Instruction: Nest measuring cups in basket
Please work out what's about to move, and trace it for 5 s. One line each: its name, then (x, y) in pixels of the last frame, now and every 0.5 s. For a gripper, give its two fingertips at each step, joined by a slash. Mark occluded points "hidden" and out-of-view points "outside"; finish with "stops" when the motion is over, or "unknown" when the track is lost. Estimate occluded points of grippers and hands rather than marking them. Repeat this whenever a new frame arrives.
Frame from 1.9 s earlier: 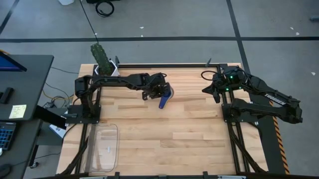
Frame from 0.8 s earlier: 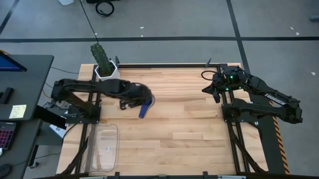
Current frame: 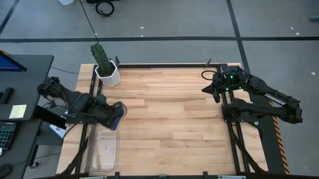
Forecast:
stack of colorful measuring cups: (119, 115) (111, 125) (105, 131) (104, 138) (106, 145) (106, 149) stops
robot's left gripper: (113, 115)/(116, 114) (104, 125)/(108, 124) (99, 130)/(102, 129) (99, 139)/(102, 139) (102, 145)/(105, 146) (102, 149)/(104, 149) (102, 148)/(105, 148) stops

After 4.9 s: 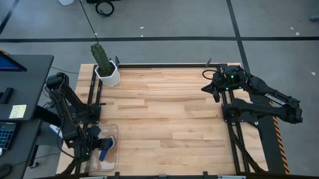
robot's left gripper: (102, 146)/(107, 147) (102, 146)/(106, 147) (102, 146)/(106, 146) (113, 131)/(115, 131) (119, 121)/(122, 123) (121, 117)/(124, 119) (124, 112)/(127, 115) (119, 100)/(122, 104) (113, 95)/(115, 99) (110, 93)/(112, 98) (112, 99)/(114, 104)
robot's right gripper: (201, 90)/(201, 89) (201, 90)/(201, 90) (201, 90)/(201, 90) (201, 90)/(201, 90) (201, 90)/(201, 90) (203, 100)/(203, 100) (214, 109)/(213, 109) (224, 109)/(224, 108) (232, 109)/(232, 108) (231, 108)/(231, 107) (219, 104)/(219, 103)

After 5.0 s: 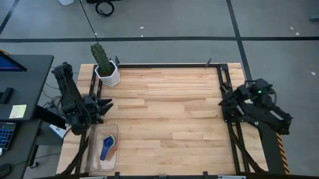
robot's left gripper: (112, 99)/(114, 104) (114, 103)/(115, 108) (114, 106)/(115, 111) (115, 108)/(116, 113) stops
robot's right gripper: (219, 104)/(219, 103) (210, 107)/(210, 106) (207, 109)/(206, 109) stops

